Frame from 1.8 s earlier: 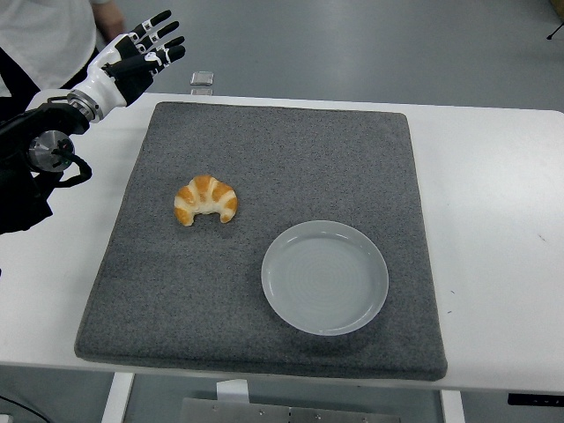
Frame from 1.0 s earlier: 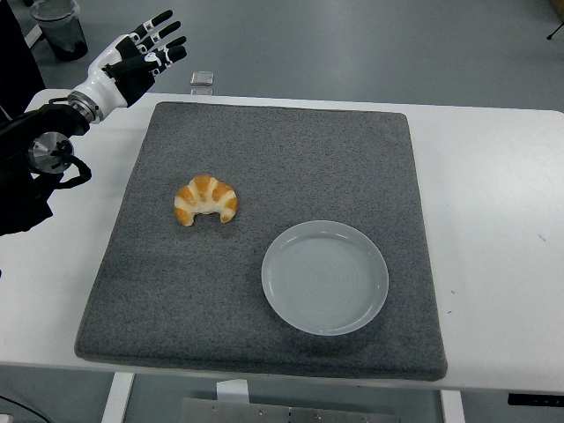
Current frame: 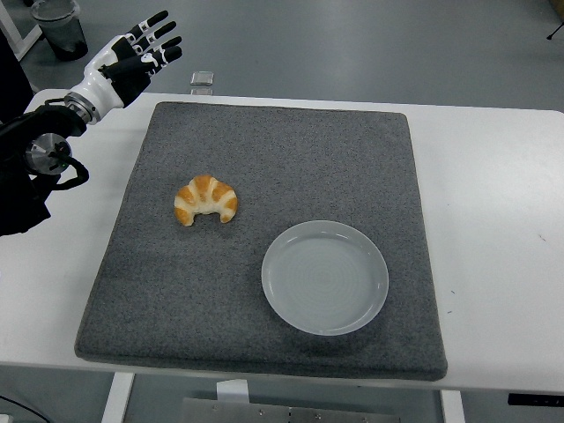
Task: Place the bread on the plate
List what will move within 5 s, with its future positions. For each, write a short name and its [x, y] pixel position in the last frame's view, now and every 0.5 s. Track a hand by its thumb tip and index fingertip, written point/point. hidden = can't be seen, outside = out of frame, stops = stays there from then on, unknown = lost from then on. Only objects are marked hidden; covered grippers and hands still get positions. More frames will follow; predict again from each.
croissant: [205, 199] [205, 199] [205, 199] [205, 199] [205, 199] [205, 199] [205, 199] [205, 199] [205, 199] [203, 195] [198, 186]
black and white robot hand: [181, 51]/[167, 13] [169, 19]/[152, 0] [203, 1]/[202, 0] [198, 104]/[227, 32] [184, 161]/[226, 97] [193, 189]/[230, 127] [203, 213]/[235, 153] [212, 220]/[240, 162] [212, 220]/[238, 173] [211, 211]/[231, 182] [204, 198]/[224, 175]

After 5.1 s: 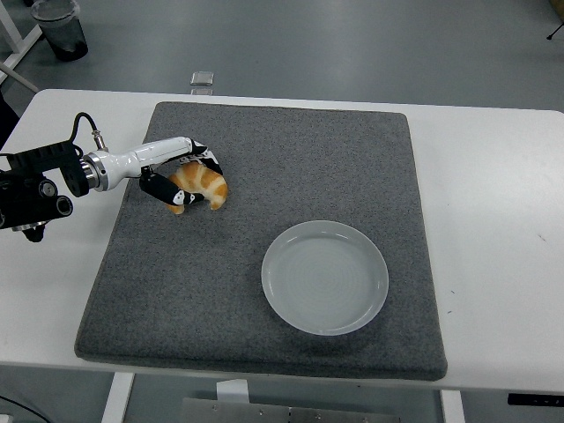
croissant: [196, 185] [181, 139] [179, 54] [220, 52] [273, 69] [343, 118] [367, 202] [347, 241] [340, 259] [334, 272] [330, 272]
black and white robot hand: [203, 197]/[222, 174] [188, 153]/[208, 129] [187, 70]/[211, 43] [227, 70]/[253, 43] [278, 87]/[309, 61] [346, 137]/[382, 113] [367, 218]/[406, 205] [347, 254]/[383, 243] [341, 272]/[373, 260] [335, 284]/[365, 272] [330, 284]/[360, 271]

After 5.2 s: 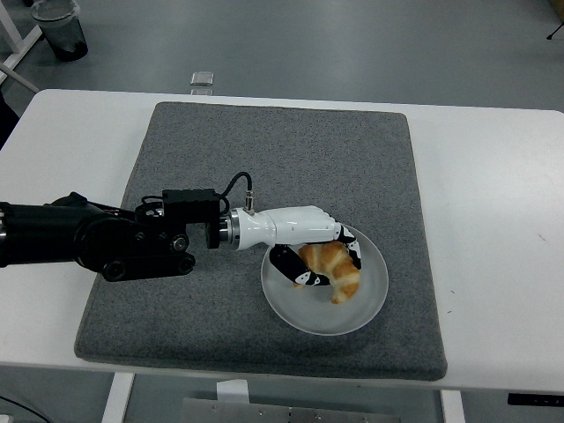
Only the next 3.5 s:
black and white robot hand: [329, 281]/[359, 268] [324, 282]/[369, 254] [312, 250]/[365, 193] [309, 155]/[341, 76] [260, 78]/[265, 17] [208, 27]/[192, 0] [181, 16]/[156, 0] [165, 26]/[143, 2]

